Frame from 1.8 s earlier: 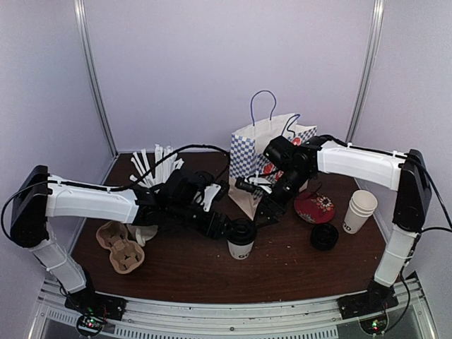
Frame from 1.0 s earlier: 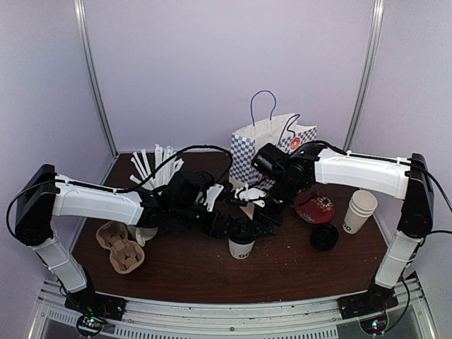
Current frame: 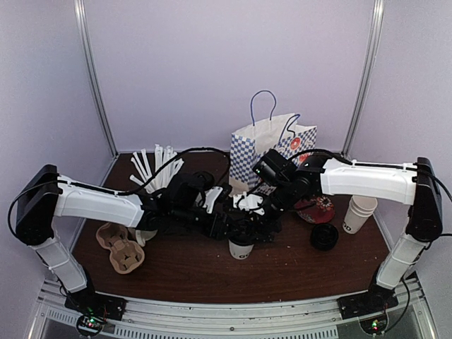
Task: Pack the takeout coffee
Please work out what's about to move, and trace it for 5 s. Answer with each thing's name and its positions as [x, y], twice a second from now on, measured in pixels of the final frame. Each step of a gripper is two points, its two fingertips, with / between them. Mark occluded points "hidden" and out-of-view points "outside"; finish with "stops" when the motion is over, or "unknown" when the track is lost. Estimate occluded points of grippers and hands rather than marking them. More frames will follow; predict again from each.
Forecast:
robot's left gripper: [230, 227]/[240, 231] [228, 226]/[239, 230] [228, 226]/[239, 230] [228, 223]/[238, 227] [228, 221]/[239, 225] [228, 221]/[241, 227] [209, 209]/[223, 214] [211, 223]/[223, 224] [217, 224]/[228, 224] stops
robot's right gripper: [247, 244]/[247, 218] [244, 241]/[245, 215] [244, 242]/[245, 216] [240, 238]/[242, 212] [240, 236]/[243, 210] [248, 232]/[253, 206] [265, 212]/[272, 197] [265, 223]/[269, 222] [260, 229]/[264, 229] stops

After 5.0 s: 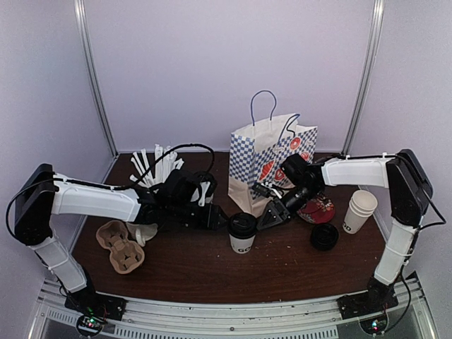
robot's left gripper: [217, 222]/[229, 222] [223, 200]/[238, 205] [232, 198]/[243, 223] [242, 213]/[247, 236] [246, 213]/[250, 235] [244, 212]/[249, 238] [247, 204]/[252, 231] [244, 210]/[250, 235] [245, 214]/[250, 236] stops
robot's right gripper: [258, 228]/[263, 228] [266, 216]/[270, 211] [303, 205]/[312, 188] [320, 192]/[336, 179] [318, 193]/[332, 181] [316, 195]/[330, 182] stops

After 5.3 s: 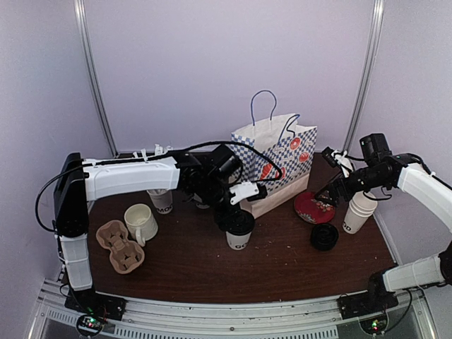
white coffee cup with black lid: [239, 230] [211, 200] [213, 206] stops
blue checkered paper bag: [270, 165] [270, 165] [270, 165] [270, 165] [270, 165] [270, 165] [270, 165] [272, 170] [276, 184] [278, 197] [278, 201]
robot's left gripper: [238, 210]/[244, 230] [209, 182]/[219, 198] [210, 186]/[221, 203] [212, 176]/[227, 195] [212, 143]/[228, 164] [201, 157]/[215, 173] [201, 162]/[215, 177] [201, 159]/[216, 175] [199, 152]/[215, 167] [208, 153]/[226, 163] [228, 166]/[243, 168]
robot's right gripper: [315, 197]/[328, 184] [315, 197]/[328, 184] [315, 197]/[328, 184] [316, 196]/[330, 183] [322, 153]/[335, 142] [305, 135]/[314, 130] [284, 127]/[289, 126] [287, 121]/[287, 121] [299, 129]/[299, 129] [302, 142]/[302, 142] [301, 146]/[301, 146]

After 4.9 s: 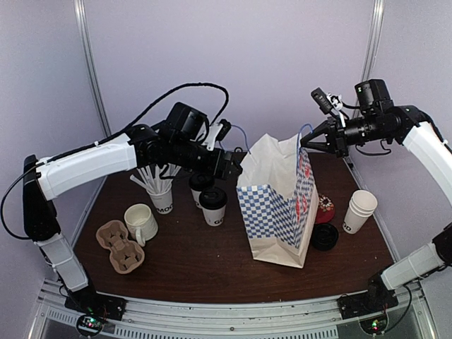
blue checkered paper bag: [278, 201] [280, 201] [280, 201] [279, 201] [258, 204] [255, 222] stops
brown cardboard cup carrier: [120, 247] [120, 247] [120, 247] [120, 247] [120, 247] [120, 247] [120, 247] [120, 247] [120, 247] [124, 251] [139, 258]
robot's left gripper: [223, 168]/[242, 171] [237, 167]/[251, 167] [242, 168]/[254, 168] [245, 175]/[246, 175] [226, 173]/[226, 173] [228, 183]/[228, 183] [207, 163]/[218, 177] [131, 208]/[141, 217] [137, 248]/[137, 248] [139, 261]/[140, 262] [167, 257]/[169, 258]
robot's right gripper: [301, 144]/[301, 144] [300, 148]/[300, 148] [300, 149]/[300, 148] [302, 156]/[301, 144] [322, 129]/[312, 118] [312, 137]/[305, 129] [309, 145]/[302, 138] [307, 152]/[302, 144] [306, 159]/[302, 151] [307, 161]/[303, 152] [307, 165]/[302, 156]

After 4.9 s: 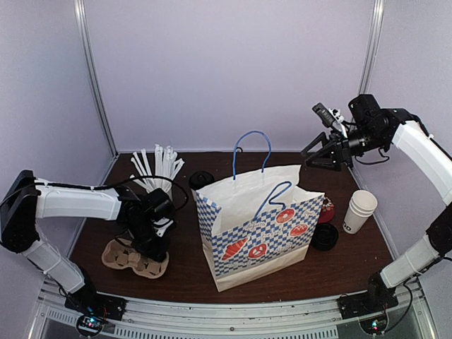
brown cardboard cup carrier: [135, 258] [155, 257] [155, 257] [156, 256] [157, 254] stops
robot's left gripper: [161, 260]/[164, 260] [177, 241]/[183, 244] [153, 233]/[165, 246] [171, 246]/[174, 249] [175, 233]/[179, 237] [156, 220]/[169, 228] [141, 237]/[164, 252] [151, 241]/[162, 251] [154, 247]/[161, 254] stops
robot's right gripper: [307, 164]/[303, 155] [306, 167]/[302, 158] [306, 168]/[302, 160] [307, 171]/[303, 162] stops

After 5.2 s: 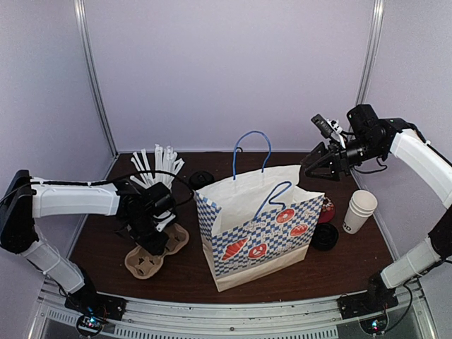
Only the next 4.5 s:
brown cardboard cup carrier: [157, 251] [158, 219] [154, 166] [201, 137] [255, 152] [268, 176] [267, 196] [254, 202] [248, 209] [243, 218]
robot's left gripper: [154, 247]/[161, 252] [159, 217]/[166, 221] [146, 168]/[153, 173] [198, 133]/[203, 138] [254, 150]/[257, 156] [266, 172]/[268, 179] [265, 196]/[267, 203] [250, 207]/[254, 214] [246, 209]/[250, 216] [244, 218]/[248, 225]
robot's right gripper: [306, 174]/[302, 164] [308, 159]/[305, 147] [274, 161]/[271, 149] [260, 147]/[260, 145] [261, 147]/[261, 146] [265, 149]/[265, 149] [267, 155]/[267, 155] [282, 130]/[282, 131] [312, 184]/[318, 178] [297, 218]/[299, 211]

